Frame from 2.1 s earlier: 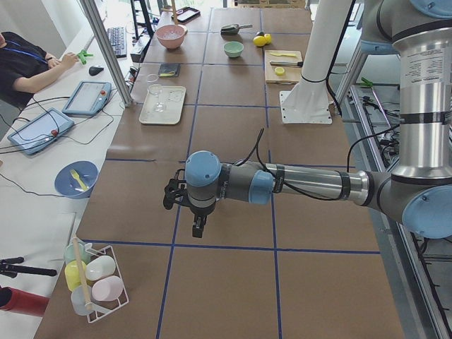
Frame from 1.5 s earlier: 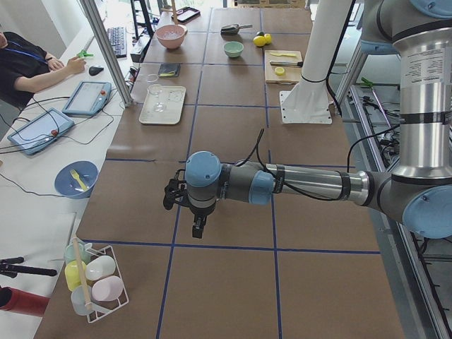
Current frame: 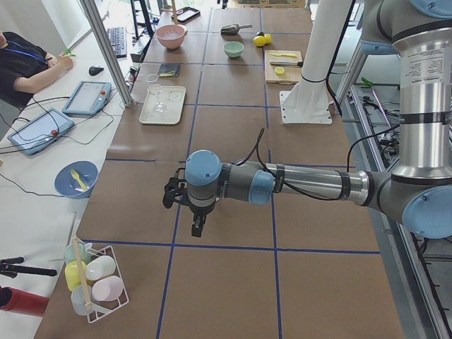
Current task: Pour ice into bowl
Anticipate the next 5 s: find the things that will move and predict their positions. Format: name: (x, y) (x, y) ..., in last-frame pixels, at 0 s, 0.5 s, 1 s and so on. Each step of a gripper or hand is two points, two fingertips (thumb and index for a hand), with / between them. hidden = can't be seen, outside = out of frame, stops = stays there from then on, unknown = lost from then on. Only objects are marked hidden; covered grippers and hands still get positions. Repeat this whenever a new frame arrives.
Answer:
green bowl: (234, 49) (234, 49) (234, 49) (232, 51) (227, 54) (223, 58) (216, 80) (214, 104) (214, 122) stops
hand on the left: (56, 61)/(52, 68) (57, 61)/(53, 68) (58, 61)/(53, 68) (58, 62)/(54, 68) (60, 62)/(55, 68) (61, 62)/(56, 69) (61, 62)/(56, 69) (61, 62)/(56, 69) (57, 62)/(54, 68) (45, 60)/(44, 67) (32, 58)/(34, 65)
robot's left gripper: (198, 231)/(204, 207) (198, 231)/(204, 206) (197, 230)/(204, 206) (197, 230)/(204, 206) (197, 230)/(204, 206) (197, 230)/(204, 206) (197, 230)/(204, 206) (197, 230)/(204, 205) (197, 230)/(203, 205) (196, 230)/(203, 205) (190, 225)/(199, 202)
robot's right gripper: (223, 9)/(218, 4) (229, 28)/(223, 25) (228, 42)/(223, 38) (225, 46)/(222, 43) (223, 45)/(223, 45) (219, 52)/(218, 52) (211, 78)/(211, 78) (207, 102)/(207, 102) (212, 114)/(212, 114) (213, 115)/(212, 110) (199, 92)/(199, 83)

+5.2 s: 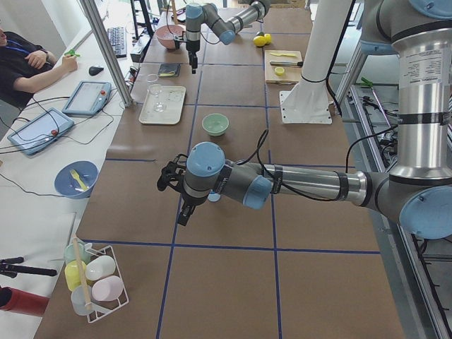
hand on the left: (26, 57)/(30, 64) (25, 53)/(25, 59) (24, 50)/(19, 55) (24, 49)/(20, 54) (25, 50)/(21, 55) (53, 53)/(58, 55) (60, 55)/(68, 55) stops
robot's left gripper: (184, 220)/(195, 197) (174, 211)/(189, 190) (165, 194)/(182, 175) (174, 178)/(186, 159) (192, 184)/(200, 164) (205, 187)/(210, 168) (215, 190)/(218, 172) (219, 196)/(222, 178) (218, 197)/(220, 180) (216, 199)/(218, 183) (214, 199)/(215, 182)
robot's right gripper: (193, 73)/(191, 65) (192, 34)/(187, 27) (205, 5)/outside (221, 1)/outside (226, 0)/outside stops

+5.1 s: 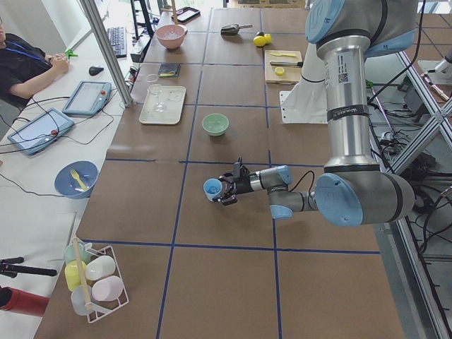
light blue cup: (213, 190) (213, 190) (213, 189) (213, 188) (213, 185) (211, 162) (209, 149) (205, 138) (202, 127) (205, 126) (207, 125)
robot's left gripper: (213, 199)/(214, 182) (210, 199)/(211, 182) (209, 200)/(210, 184) (208, 200)/(209, 185) (208, 194)/(209, 182) (206, 172)/(210, 162) (201, 148)/(207, 142) (198, 140)/(205, 139) (195, 128)/(201, 131) (194, 122)/(199, 130) (201, 119)/(205, 129)

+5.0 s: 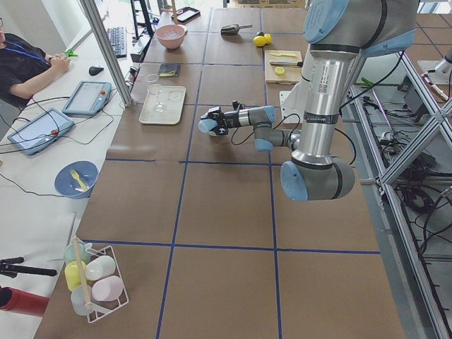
light blue cup: (207, 125) (210, 123) (211, 122) (210, 120) (210, 117) (213, 111) (217, 105) (220, 104) (221, 105) (219, 118) (217, 148)
hand on the right: (65, 57)/(69, 59) (65, 56)/(69, 58) (65, 55)/(69, 57) (65, 54)/(69, 56) (64, 54)/(69, 54) (63, 53)/(68, 54) (63, 53)/(68, 54) (60, 52)/(66, 53) (57, 51)/(63, 52) stops
robot's left gripper: (200, 119)/(205, 130) (205, 117)/(209, 129) (205, 114)/(208, 127) (205, 112)/(207, 125) (205, 111)/(207, 124) (205, 105)/(209, 117) (209, 105)/(214, 109) (213, 107)/(219, 101) (214, 107)/(219, 98) (211, 130)/(215, 120) (209, 165)/(212, 154)

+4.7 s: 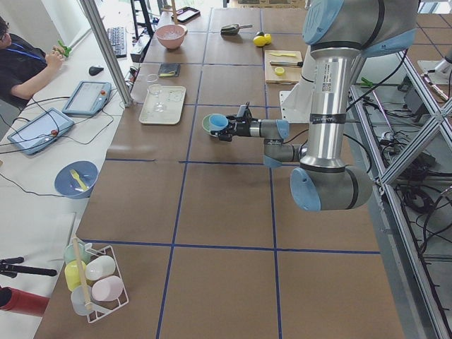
light blue cup: (218, 124) (216, 163) (214, 180) (213, 188) (213, 189) (215, 189) stops
robot's left gripper: (210, 142)/(214, 132) (208, 177)/(211, 166) (208, 194)/(211, 182) (208, 197)/(211, 185) (208, 198)/(211, 185) (207, 196)/(211, 179) (198, 189)/(205, 172) (175, 192)/(188, 179) (150, 213)/(166, 197) (174, 236)/(181, 212) (192, 239)/(195, 212)
robot's right gripper: (227, 1)/outside (227, 1)/outside (227, 1)/outside (227, 1)/outside (226, 0)/outside (226, 0)/outside (226, 0)/outside outside (219, 1)/outside (212, 16)/(207, 13) (214, 47)/(209, 43)

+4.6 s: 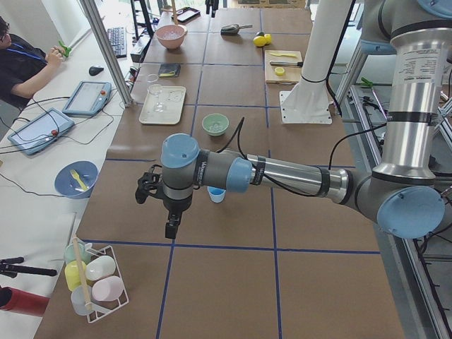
green bowl: (215, 125) (215, 125) (215, 125) (215, 125) (215, 125) (214, 120) (211, 111) (206, 84) (209, 60) (218, 50) (227, 48)
robot's left gripper: (178, 237)/(184, 212) (192, 239)/(196, 213) (191, 238)/(195, 212) (191, 237)/(195, 211) (191, 238)/(195, 212) (191, 238)/(195, 212) (192, 240)/(196, 214) (192, 240)/(198, 215) stops
robot's right gripper: (212, 19)/(207, 16) (215, 50)/(210, 46) (211, 87)/(209, 79) (211, 113)/(211, 104) (215, 117)/(215, 111) (215, 114)/(215, 114) (209, 101)/(209, 100) (204, 73)/(203, 73) (204, 51)/(204, 50) (216, 43)/(216, 42) (224, 41)/(224, 41)

